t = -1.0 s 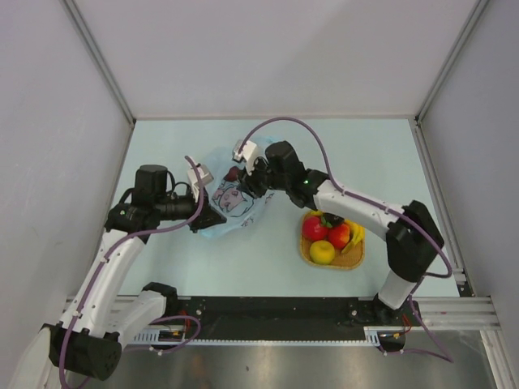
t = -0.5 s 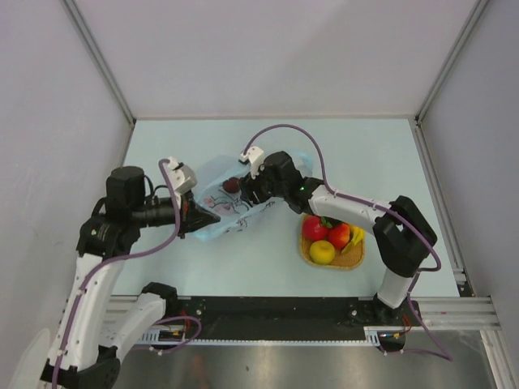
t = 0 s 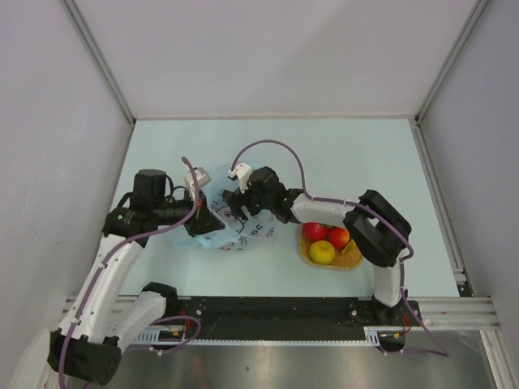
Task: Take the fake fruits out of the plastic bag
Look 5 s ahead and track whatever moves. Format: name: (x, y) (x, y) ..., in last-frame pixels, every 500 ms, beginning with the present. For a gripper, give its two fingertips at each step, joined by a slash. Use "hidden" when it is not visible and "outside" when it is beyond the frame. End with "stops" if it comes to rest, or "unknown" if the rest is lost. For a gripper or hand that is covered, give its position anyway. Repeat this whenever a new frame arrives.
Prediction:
light blue printed plastic bag: (227, 207) (223, 199) (213, 189) (211, 196) (209, 202) (226, 200) (226, 221) (221, 223) (224, 218) (223, 211) (225, 204)
dark red round fruit: (233, 198) hidden hidden (208, 190) (208, 192) (213, 192) (227, 214) (225, 213) hidden hidden hidden
robot's left gripper: (225, 225)/(225, 225) (226, 225)/(226, 225) (226, 226)/(226, 226) (211, 223)/(211, 223) (204, 224)/(204, 224) (209, 217)/(209, 217) (201, 226)/(201, 226) (203, 233)/(203, 233) (204, 233)/(204, 233) (203, 236)/(203, 236) (205, 231)/(205, 231)
robot's right gripper: (233, 213)/(249, 195) (218, 197)/(235, 181) (203, 186)/(212, 175) (224, 193)/(226, 190) (232, 212)/(234, 206) (221, 220)/(224, 212) (232, 229)/(235, 219) (223, 221)/(230, 207) (208, 216)/(216, 200) (212, 206)/(224, 187) (223, 200)/(232, 185)

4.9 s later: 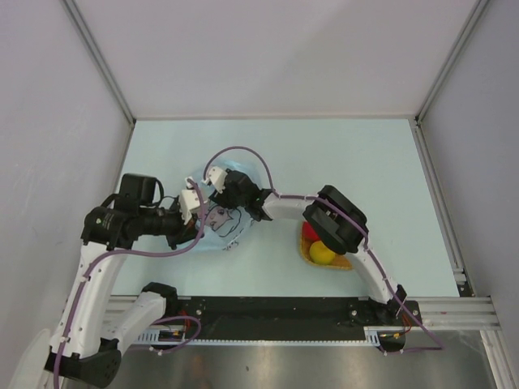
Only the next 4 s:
light blue printed plastic bag: (221, 207) (236, 193) (247, 186) (250, 183) (250, 184) (251, 185) (251, 184) (236, 185) (225, 188)
robot's left gripper: (204, 234)/(204, 234) (214, 218)/(214, 218) (214, 199)/(214, 199) (212, 201)/(212, 201) (210, 207)/(210, 207) (209, 207)/(209, 207) (209, 206)/(209, 206) (176, 192)/(186, 194) (157, 171)/(185, 178)
robot's right gripper: (223, 199)/(232, 185) (219, 191)/(225, 173) (279, 226)/(278, 204) (322, 254)/(319, 232) (325, 253)/(320, 233) (328, 258)/(321, 229) (318, 215)/(330, 186) (375, 165)/(403, 171) (360, 173)/(390, 174)

